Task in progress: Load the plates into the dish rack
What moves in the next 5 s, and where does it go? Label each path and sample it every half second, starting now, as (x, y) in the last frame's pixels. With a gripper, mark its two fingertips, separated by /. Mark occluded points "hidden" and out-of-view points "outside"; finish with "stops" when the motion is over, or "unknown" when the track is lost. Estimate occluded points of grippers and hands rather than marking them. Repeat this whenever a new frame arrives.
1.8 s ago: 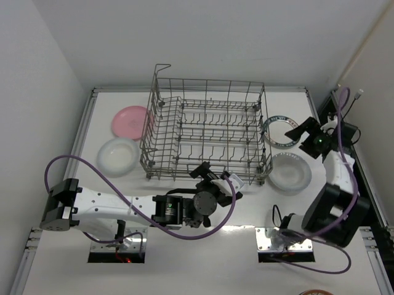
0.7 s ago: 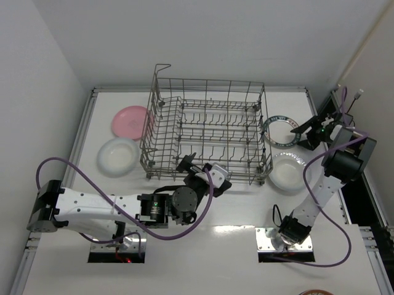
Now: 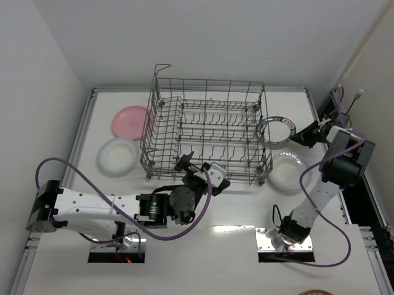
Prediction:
white plate with green lettered rim: (276, 131) (311, 100) (283, 119) (258, 135) (257, 137) (251, 142) stops
robot's right gripper: (291, 137)/(292, 138) (325, 111)/(326, 112) (290, 130)/(291, 130) (274, 137)/(275, 138) (268, 135)/(269, 135) (244, 128)/(263, 129) (284, 119)/(312, 127) (304, 126)/(325, 137) (296, 163)/(308, 180) (295, 163)/(306, 179) (306, 164)/(320, 181)

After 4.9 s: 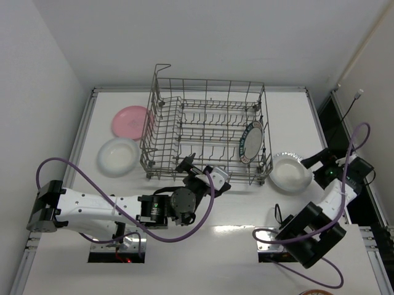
white deep plate: (291, 172) (290, 172) (290, 172) (289, 169) (310, 152) (305, 137) (289, 126) (263, 130) (255, 131) (247, 132) (244, 132)
robot's right gripper: (302, 161)/(315, 177) (305, 169)/(317, 187) (295, 173)/(301, 187) (296, 178)/(296, 179) (324, 160)/(325, 161) (324, 145)/(325, 146) (309, 116)/(310, 117) (273, 121)/(274, 122) (267, 115)/(269, 116) (243, 118)/(244, 118) (249, 113)/(251, 113)

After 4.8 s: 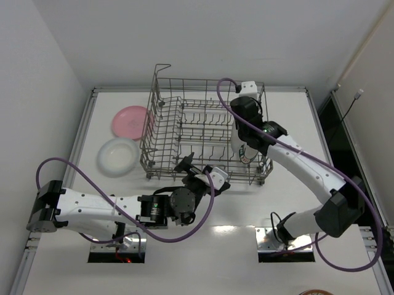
white deep plate: (118, 156) (118, 156) (118, 156) (118, 156) (118, 156) (118, 156) (118, 156) (118, 156) (116, 158) (116, 156) (125, 141)
robot's left gripper: (194, 153)/(219, 169) (194, 153)/(219, 169) (195, 153)/(219, 169) (195, 154)/(218, 170) (174, 135)/(201, 143) (127, 121)/(152, 112) (114, 144)/(134, 133) (122, 159)/(142, 152) (130, 160)/(140, 157) (124, 154)/(128, 153) (127, 130)/(128, 130)
robot's right gripper: (246, 115)/(248, 115) (256, 111)/(257, 111) (245, 120)/(249, 120) (237, 124)/(251, 121) (226, 119)/(247, 116) (213, 134)/(231, 126) (230, 126)/(253, 114) (233, 130)/(256, 117) (235, 131)/(259, 118) (237, 131)/(261, 119) (240, 131)/(263, 118)

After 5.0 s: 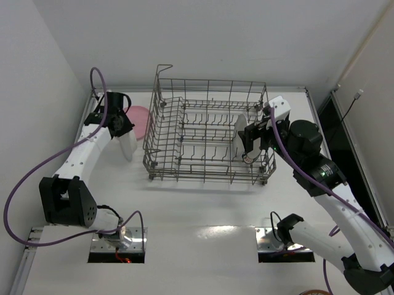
white deep plate: (126, 140) (118, 91) (174, 87) (217, 111) (225, 131) (227, 134) (232, 131) (236, 129) (233, 132) (231, 140) (231, 142)
robot's left gripper: (127, 130)/(128, 130) (118, 87)/(119, 87) (163, 74)/(164, 74) (221, 109)/(222, 109) (221, 127)/(222, 127) (225, 127)/(226, 127) (230, 125)/(231, 124) (233, 121)/(234, 121) (230, 127)/(231, 127) (229, 131)/(230, 131) (231, 129)/(248, 126)
robot's right gripper: (240, 131)/(263, 118) (241, 132)/(265, 119) (251, 129)/(278, 119) (264, 125)/(293, 122) (269, 126)/(299, 124) stops

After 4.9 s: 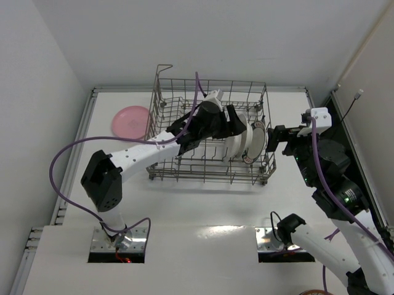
pink plate: (132, 122) (132, 122) (132, 122) (132, 122) (132, 125) (130, 130) (126, 133) (118, 111) (135, 70) (201, 80) (220, 118)
robot's left gripper: (231, 131)/(245, 128) (183, 75)/(207, 69) (103, 98)/(122, 84) (123, 124)/(143, 117) (133, 133)/(151, 129) (140, 135)/(150, 133) (144, 130)/(145, 130) (129, 92)/(130, 91) (139, 53)/(139, 53) (211, 70)/(211, 70) (221, 110)/(221, 109)

